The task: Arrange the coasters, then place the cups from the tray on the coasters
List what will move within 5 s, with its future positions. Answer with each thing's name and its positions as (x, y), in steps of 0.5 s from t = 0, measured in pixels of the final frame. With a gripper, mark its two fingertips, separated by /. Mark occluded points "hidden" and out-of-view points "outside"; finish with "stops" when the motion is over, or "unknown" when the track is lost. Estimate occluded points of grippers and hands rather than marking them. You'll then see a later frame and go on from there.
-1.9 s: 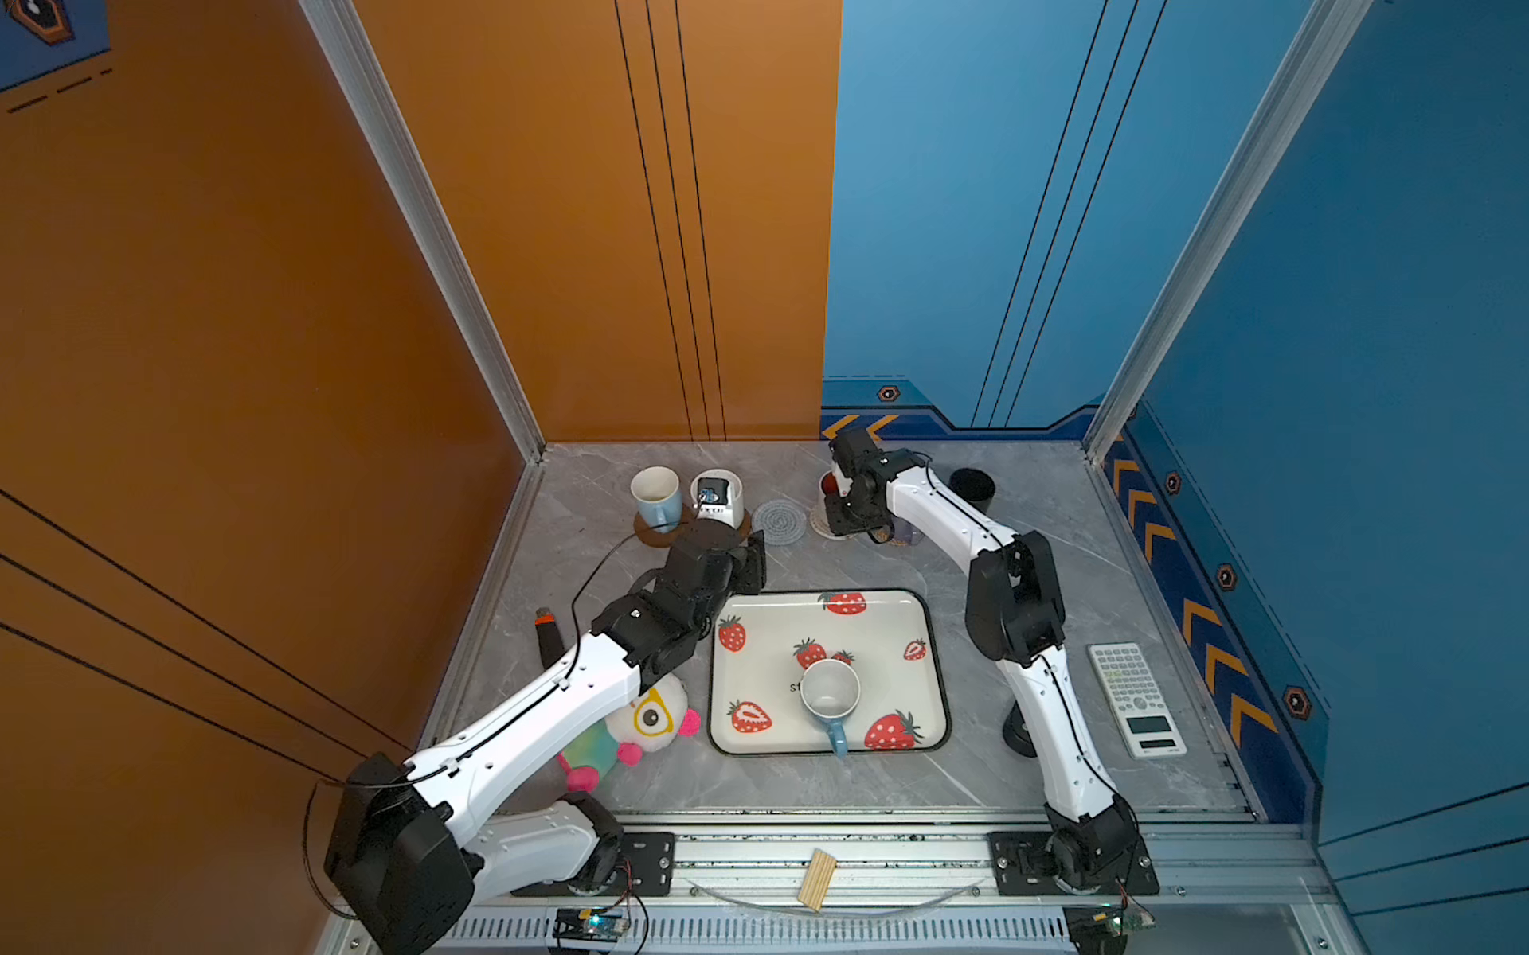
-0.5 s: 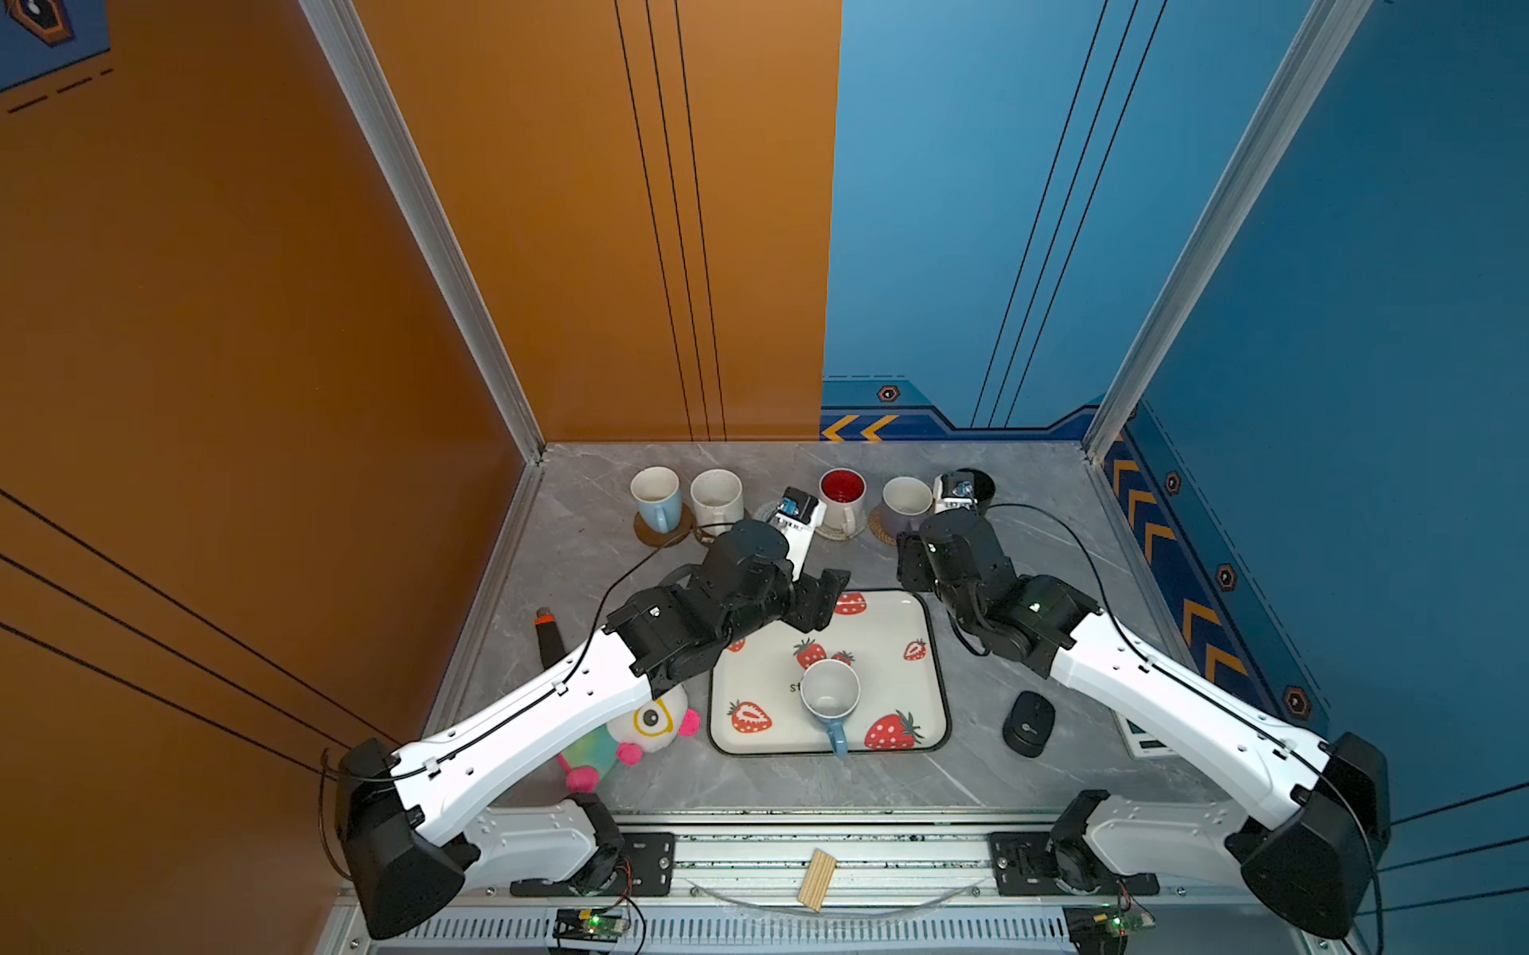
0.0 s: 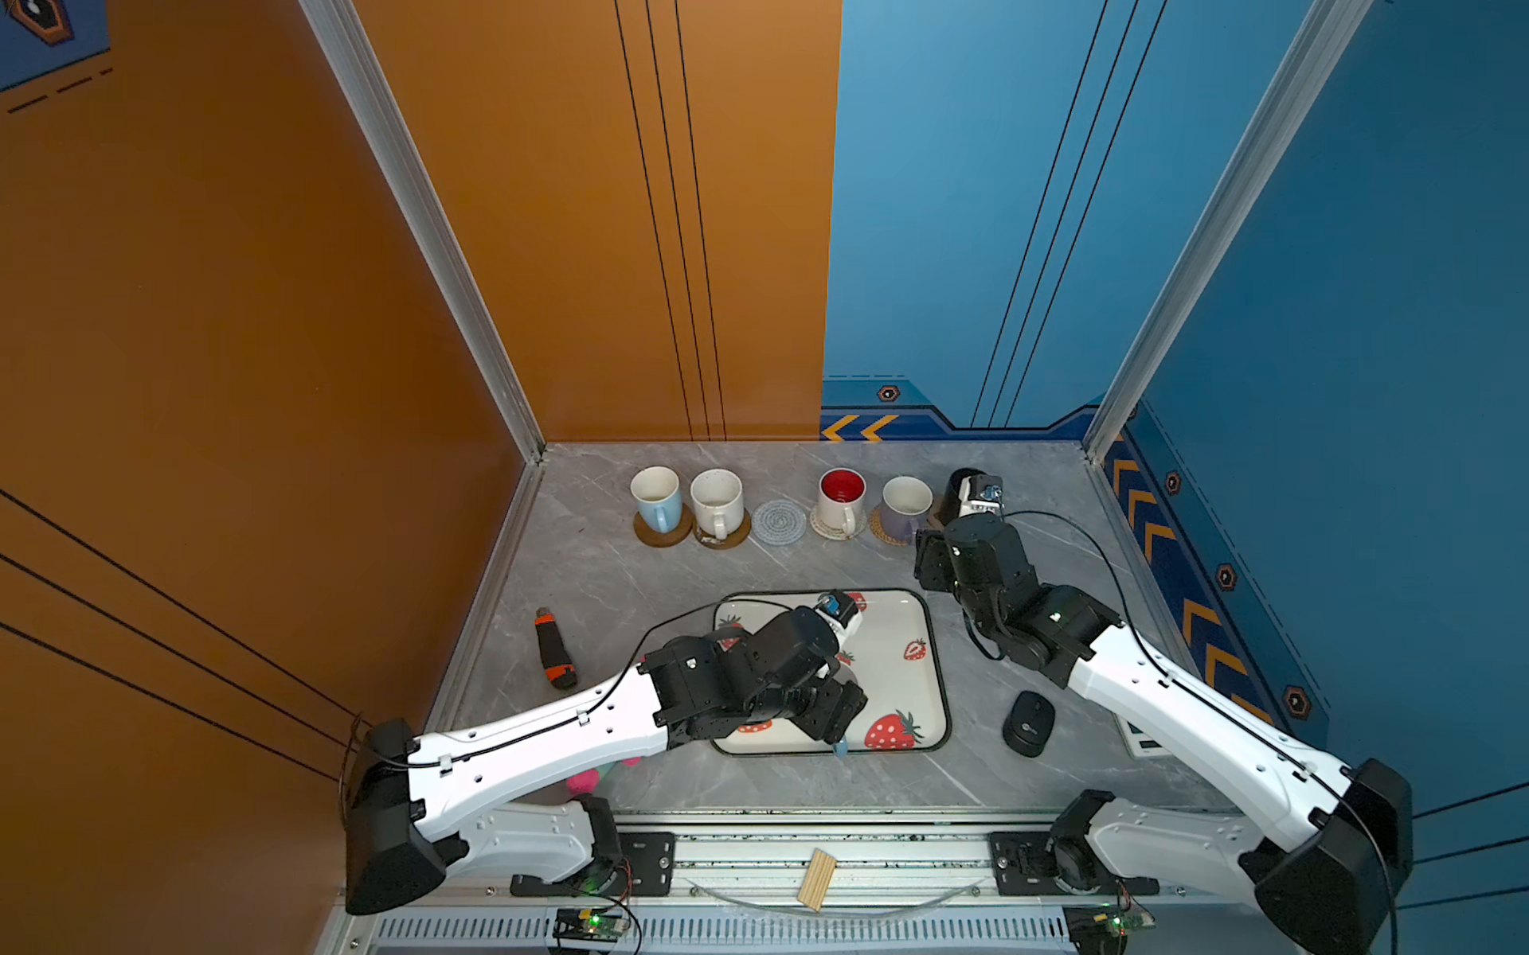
robot's left gripper: (821, 673)/(864, 704) (818, 728)/(864, 759) (809, 733)/(858, 760) (800, 727)/(850, 748) (799, 725)/(844, 742) (796, 722)/(836, 737) (806, 723)/(838, 738) (813, 729)/(833, 738) (815, 729)/(824, 733) (800, 697)/(809, 700) (769, 608)/(777, 608)

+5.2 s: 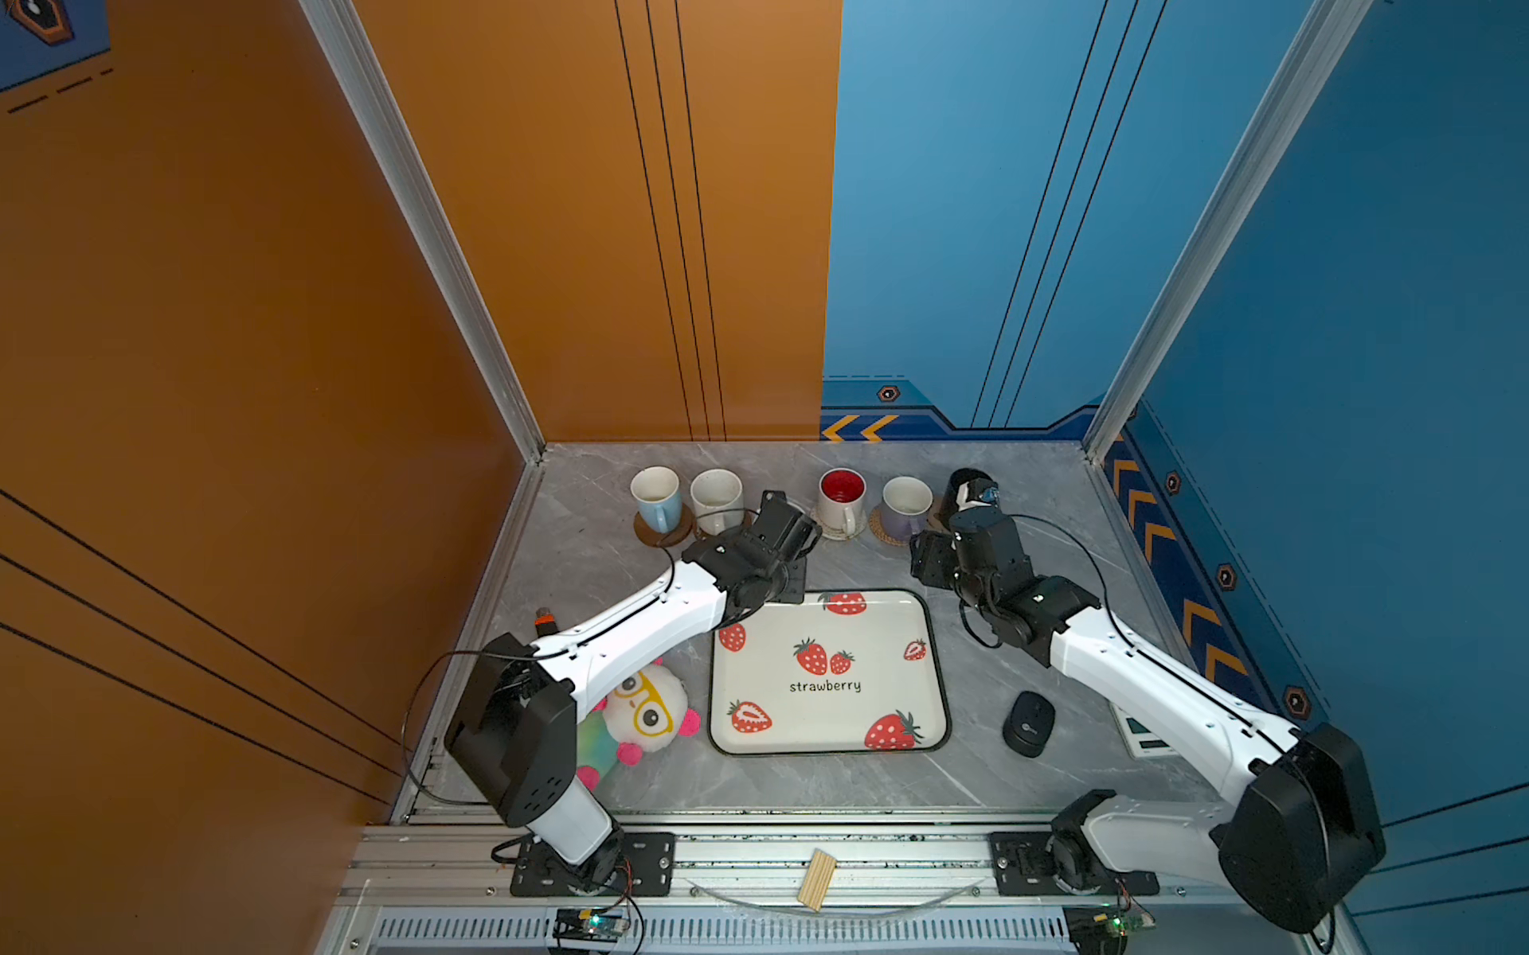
robot's left gripper: (775, 572)/(783, 573) (785, 520)/(793, 521) (780, 511)/(788, 512) (774, 518)/(782, 518) (777, 525)/(784, 525) (777, 525)/(784, 525) (773, 529)/(780, 529) (771, 531)/(780, 531) (767, 528)/(786, 527) (756, 508)/(779, 508) (657, 537)/(722, 539)
robot's right gripper: (915, 540)/(954, 548) (923, 543)/(962, 552) (923, 547)/(961, 557) (922, 549)/(959, 558) (923, 548)/(960, 558) (923, 547)/(960, 557) (923, 547)/(960, 557) (925, 547)/(962, 557) (925, 547)/(962, 557) (927, 544)/(975, 556) (1004, 547)/(1067, 564)

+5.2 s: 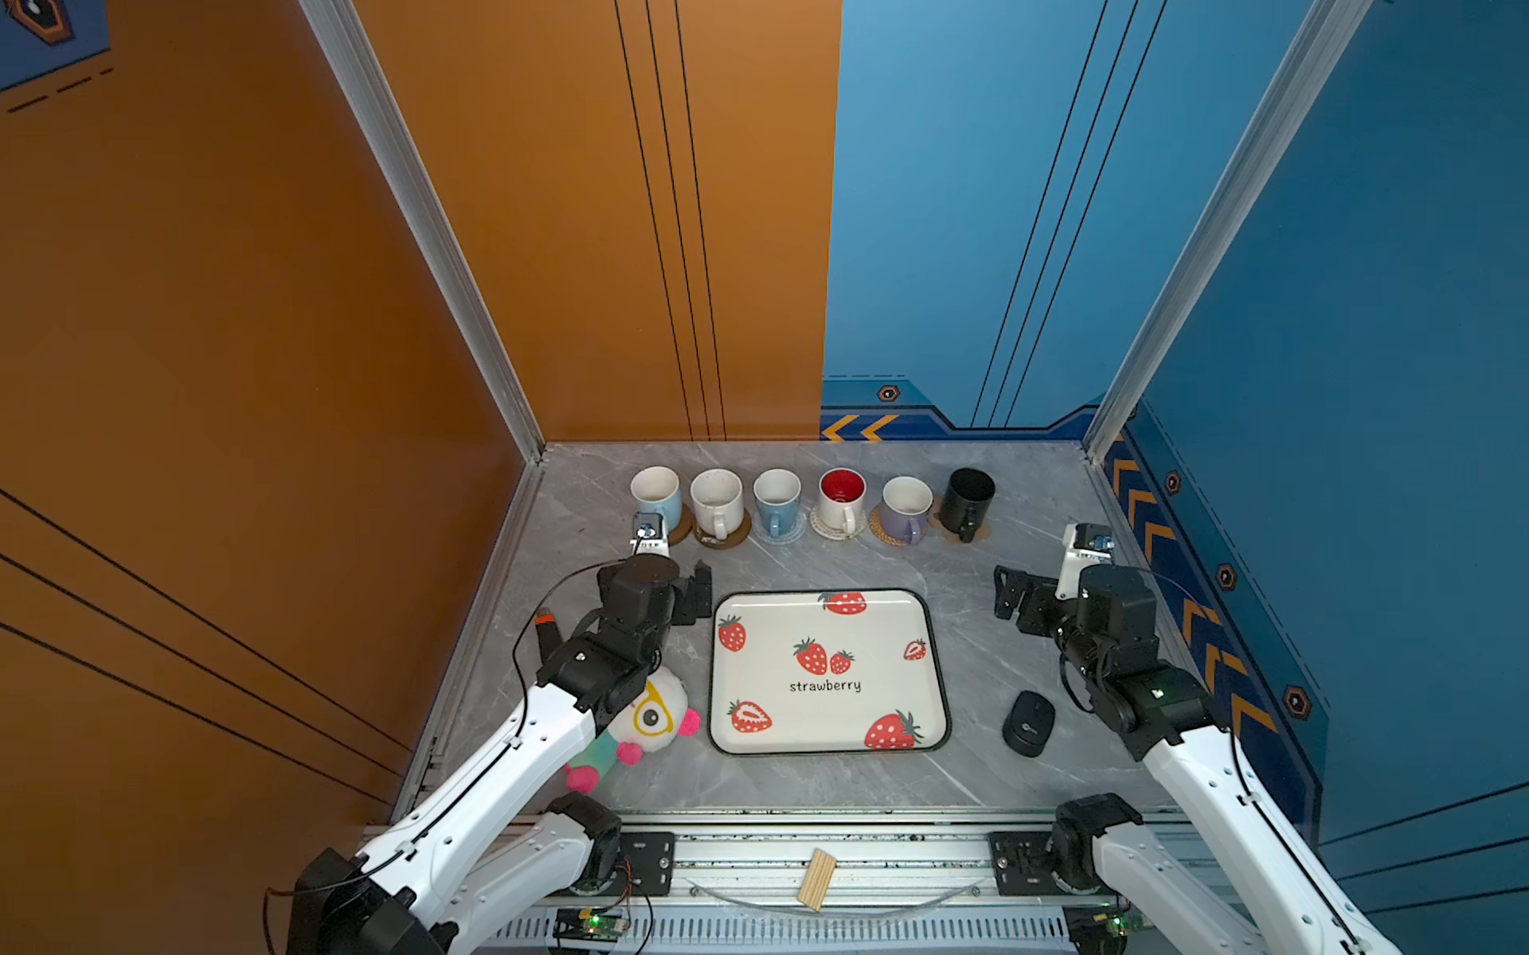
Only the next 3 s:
robot's left gripper: (633, 566)/(699, 565) (579, 605)/(643, 596) (598, 593)/(657, 592) (609, 583)/(666, 585) (597, 578)/(655, 576) stops
robot's right gripper: (1000, 571)/(1066, 582) (1013, 600)/(1077, 611) (1024, 596)/(1086, 612) (1011, 588)/(1072, 600) (991, 565)/(1049, 568) (981, 572)/(1036, 573) (981, 574)/(1036, 574)

